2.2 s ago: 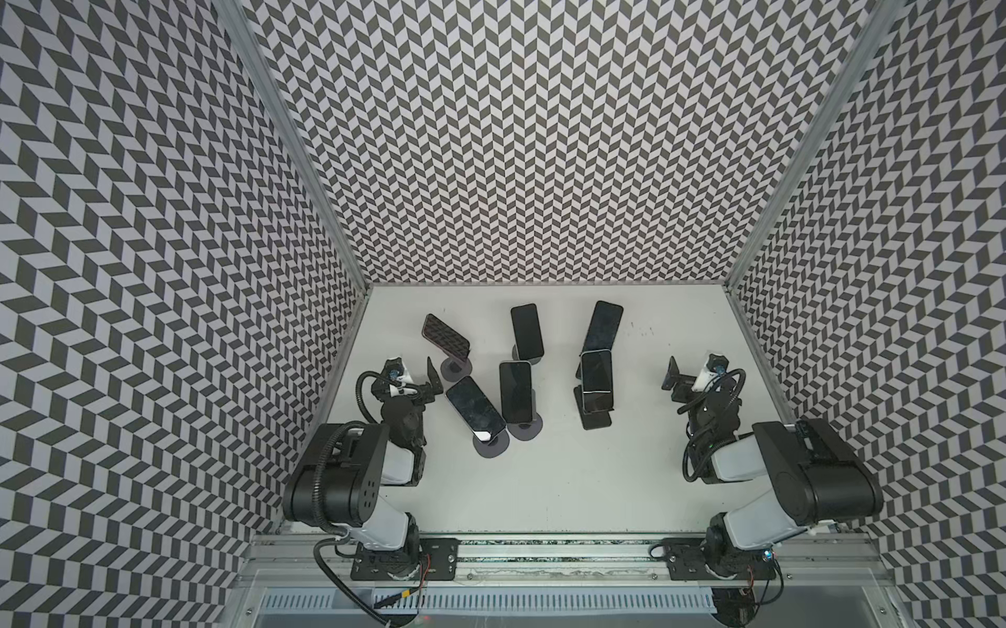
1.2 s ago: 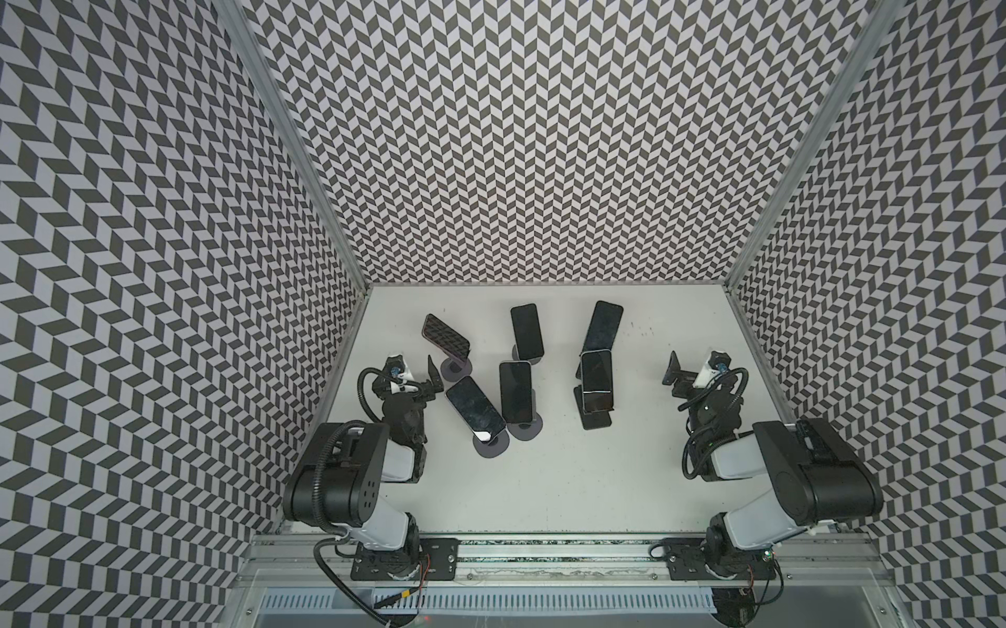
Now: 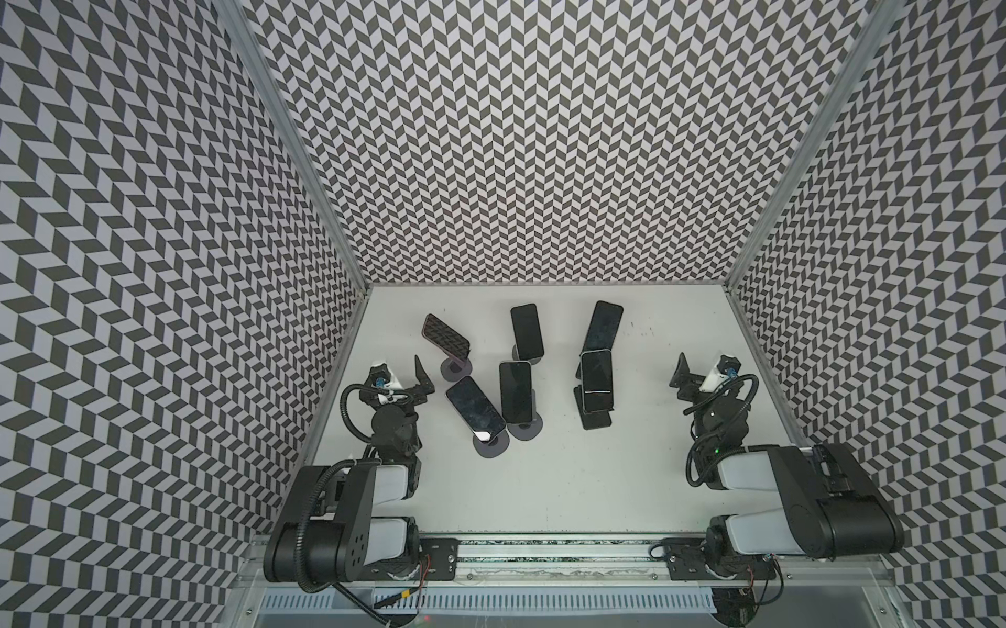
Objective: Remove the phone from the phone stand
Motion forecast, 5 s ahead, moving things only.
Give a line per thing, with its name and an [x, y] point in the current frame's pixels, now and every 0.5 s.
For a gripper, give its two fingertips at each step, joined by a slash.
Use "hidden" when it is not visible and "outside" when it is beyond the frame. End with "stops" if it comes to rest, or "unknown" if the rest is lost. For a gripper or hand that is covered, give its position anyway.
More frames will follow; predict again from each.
left gripper: [374, 360]/[417, 353] [361, 336]/[406, 327] [363, 301]/[411, 293] [425, 288]/[468, 285] [491, 313]/[528, 311] [520, 348]/[554, 347] [506, 371]/[539, 370] [497, 383]/[529, 383] [500, 386]/[534, 386] [501, 387]/[537, 387] [504, 382]/[541, 382]
right gripper: [682, 352]/[723, 356] [688, 329]/[731, 335] [684, 300]/[729, 305] [671, 294]/[713, 298] [639, 310]/[672, 318] [610, 351]/[635, 364] [592, 369]/[609, 389] [573, 376]/[589, 401] [567, 382]/[583, 409] stops

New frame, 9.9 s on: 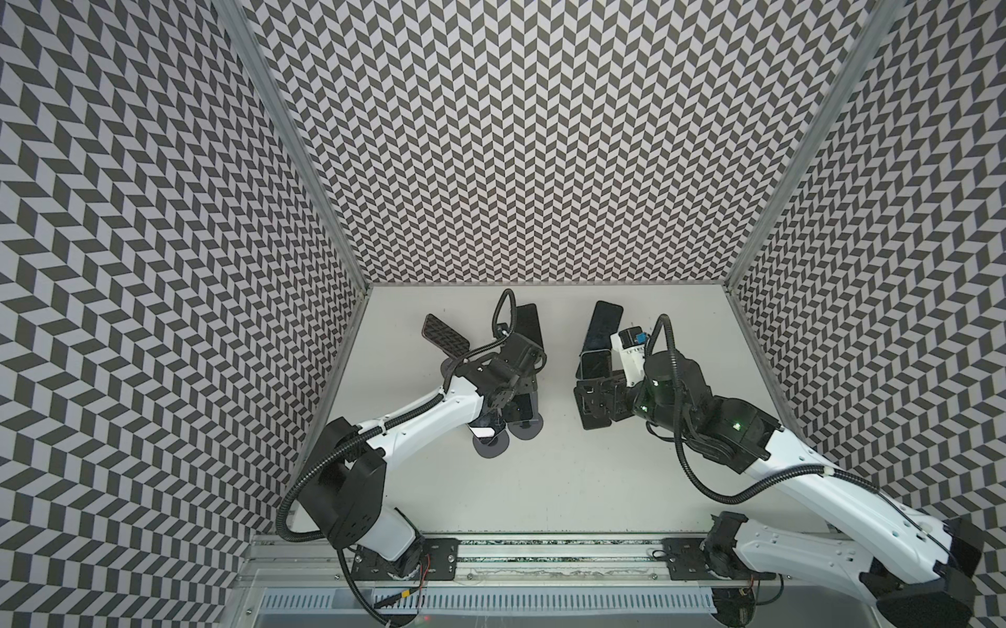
black smartphone: [514, 389] [514, 388] [517, 385] [524, 381] [530, 393] [526, 405] [521, 416] [517, 428] [514, 438] [514, 451] [508, 481]
left gripper: [498, 389]/[531, 388] [498, 388]/[531, 386] [501, 385]/[534, 383] [506, 382]/[541, 379] [513, 393]/[548, 390] [508, 405]/[543, 402] [504, 416]/[538, 413] [499, 427]/[534, 424] [497, 435]/[531, 433] [497, 447]/[531, 446] [490, 474]/[527, 474]
right gripper: [574, 386]/[585, 416] [574, 388]/[585, 418] [574, 388]/[585, 418] [577, 390]/[589, 417] [585, 393]/[596, 416] [587, 394]/[598, 415] [588, 396]/[599, 414] [589, 394]/[600, 411] [589, 378]/[600, 400] [599, 388]/[607, 403] [601, 396]/[608, 413]

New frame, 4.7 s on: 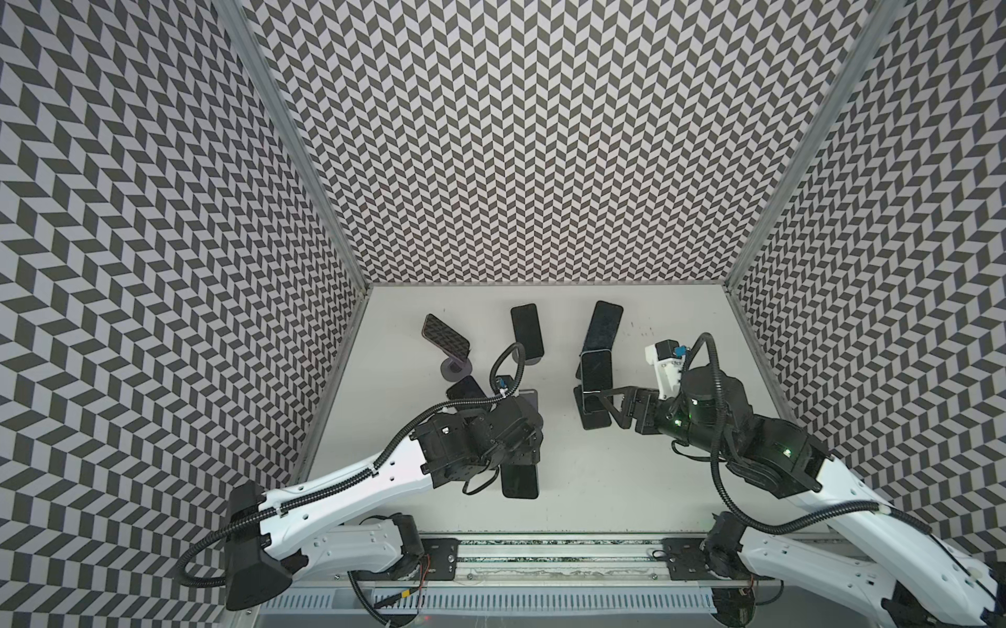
black smartphone: [519, 463] [498, 496] [493, 495] stops
left gripper: [501, 458]/[538, 457] [481, 488]/[517, 490] [476, 488]/[512, 490] [471, 487]/[507, 487] [470, 487]/[506, 487] [470, 487]/[507, 487] [470, 486]/[509, 487] [469, 484]/[511, 485] [468, 483]/[511, 483] stops

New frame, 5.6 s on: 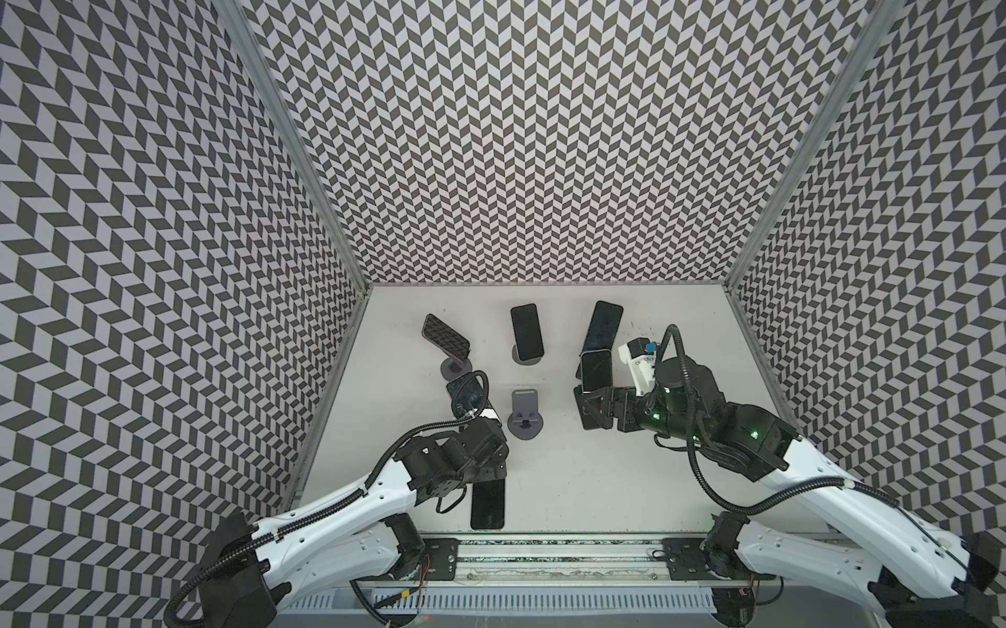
left gripper: [470, 476]/[506, 476] [472, 473]/[508, 471] [476, 469]/[509, 466] [489, 465]/[511, 444] [492, 457]/[508, 433] [499, 428]/[508, 400] [511, 386]/[512, 356] [514, 360]/[509, 330] [500, 354]/[493, 324] [485, 347]/[477, 317] [471, 345]/[462, 316]
right gripper: [582, 394]/[593, 416] [582, 394]/[593, 416] [582, 394]/[593, 416] [582, 388]/[593, 411] [566, 386]/[583, 408] [558, 352]/[575, 381] [547, 327]/[566, 360] [553, 326]/[569, 358] [550, 321]/[567, 353] [548, 316]/[566, 347] [541, 316]/[559, 346]

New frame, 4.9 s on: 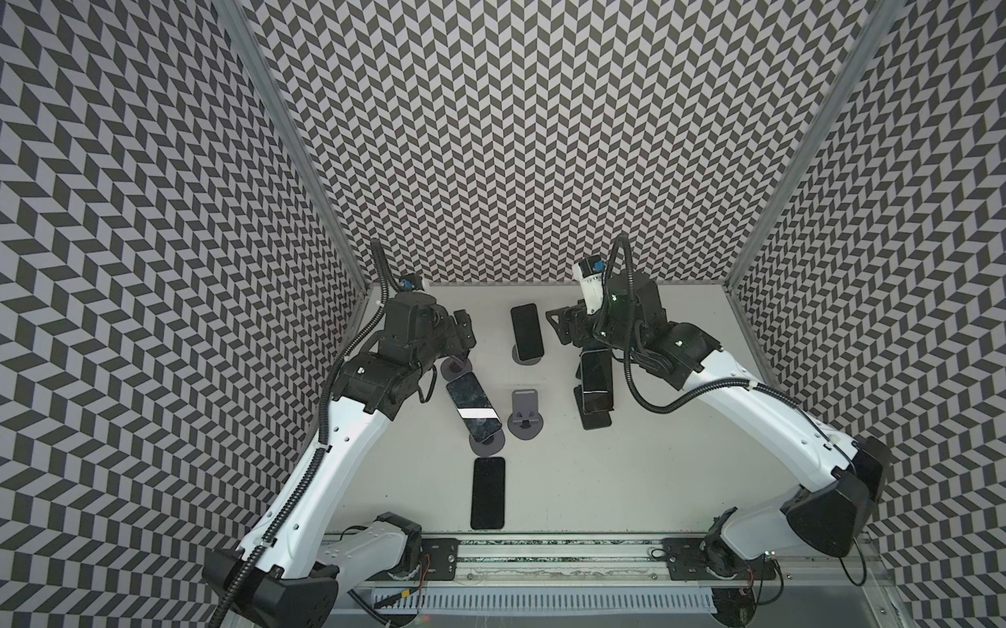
left gripper: [473, 342]/[464, 312] [464, 358]/[455, 328] [455, 374]/[446, 344] [446, 389]/[437, 360] [442, 402]/[434, 371] [439, 414]/[431, 382] [439, 434]/[439, 398] [440, 453]/[446, 414] [439, 488]/[453, 445] [438, 504]/[457, 460] [437, 510]/[459, 466]
right gripper: [545, 312]/[564, 342] [522, 332]/[540, 361] [499, 352]/[515, 379] [476, 372]/[490, 397] [462, 387]/[478, 412] [448, 402]/[465, 427] [446, 400]/[462, 427] [444, 399]/[460, 427] stops

